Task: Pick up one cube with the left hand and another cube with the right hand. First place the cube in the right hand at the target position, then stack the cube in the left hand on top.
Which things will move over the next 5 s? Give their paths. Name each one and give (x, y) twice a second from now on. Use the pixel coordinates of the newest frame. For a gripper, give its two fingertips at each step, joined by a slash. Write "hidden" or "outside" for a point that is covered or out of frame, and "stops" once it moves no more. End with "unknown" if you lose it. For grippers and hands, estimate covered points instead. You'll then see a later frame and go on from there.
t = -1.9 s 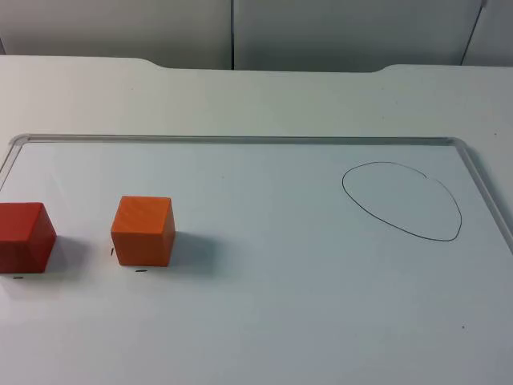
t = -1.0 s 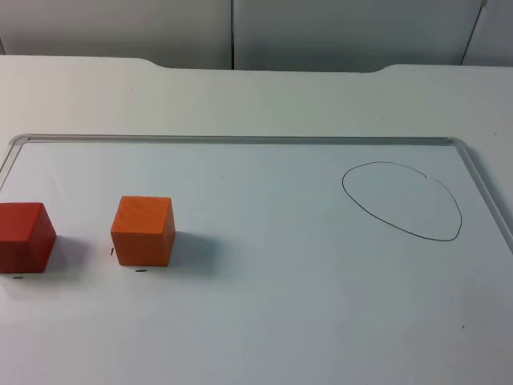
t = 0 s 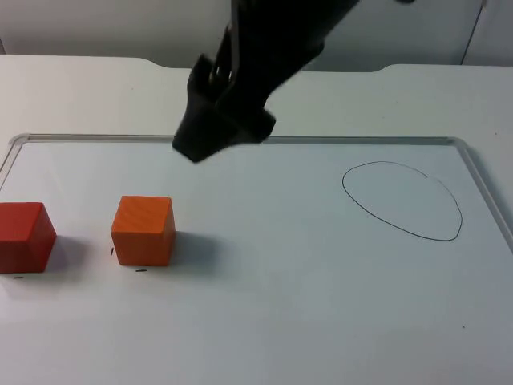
orange cube: (143, 231) (143, 231) (143, 231) (143, 231) (143, 231) (143, 231) (143, 232) (142, 135) hidden hidden hidden
right gripper: (184, 156)/(222, 116) (164, 261)/(192, 205) (131, 257)/(159, 202) (135, 263)/(161, 208) (140, 265)/(162, 212) (145, 261)/(161, 213) (150, 257)/(160, 215) (148, 160)/(160, 123) outside outside outside

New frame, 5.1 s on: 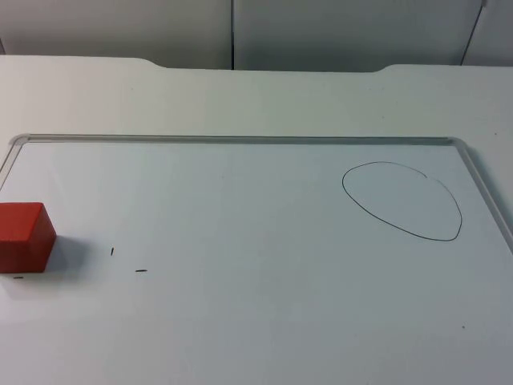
red cube: (18, 237) (18, 237) (18, 237) (18, 237) (18, 237) (17, 233) (12, 208) (6, 183) (2, 164) hidden hidden
left gripper: outside outside (3, 91)/(0, 88) (25, 142)/(0, 140) (47, 193)/(0, 192) (62, 229)/(0, 230) (48, 208)/(0, 207) (35, 187)/(0, 185) (25, 170)/(0, 167) outside outside

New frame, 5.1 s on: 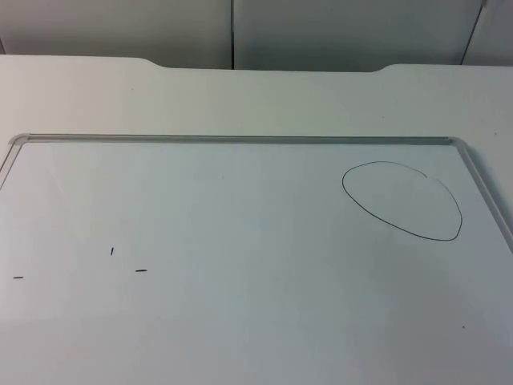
orange cube: hidden (476, 111) (427, 178) (405, 183) stops
right gripper: outside (459, 121)/(507, 110) (407, 187)/(453, 177) (385, 190)/(430, 181) (382, 192)/(428, 182) (373, 198)/(433, 189) (375, 131)/(463, 125) (397, 19)/(495, 16) outside outside outside

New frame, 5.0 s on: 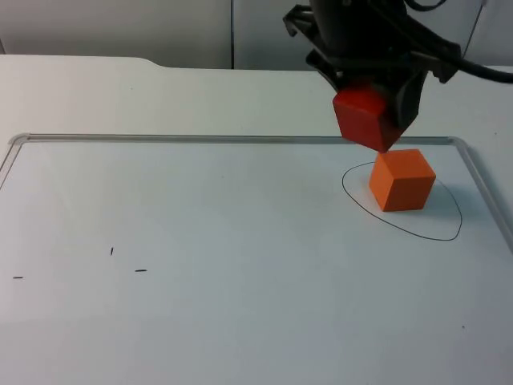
red cube: (370, 114) (428, 91) (467, 62) hidden hidden (400, 108) (446, 111) (479, 121) (445, 136) (438, 137) (434, 140)
left gripper: (403, 127)/(349, 102) (461, 101)/(405, 78) (499, 69)/(443, 48) outside outside (422, 116)/(381, 93) (467, 122)/(430, 95) (498, 134)/(467, 104) (462, 149)/(435, 119) (454, 150)/(429, 119) (450, 153)/(426, 123)

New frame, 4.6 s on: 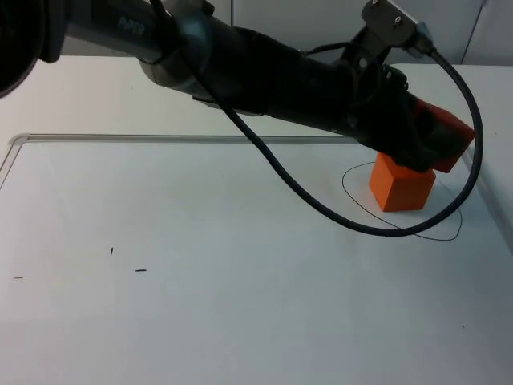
red cube: (438, 136) (432, 141) (426, 146) (422, 150) (421, 150) (419, 149) stops
left gripper: (454, 149)/(429, 119) (449, 154)/(425, 124) (444, 158)/(421, 128) (440, 162)/(418, 133) (440, 162)/(417, 133) (437, 163)/(412, 127) (434, 165)/(405, 121) outside outside outside outside

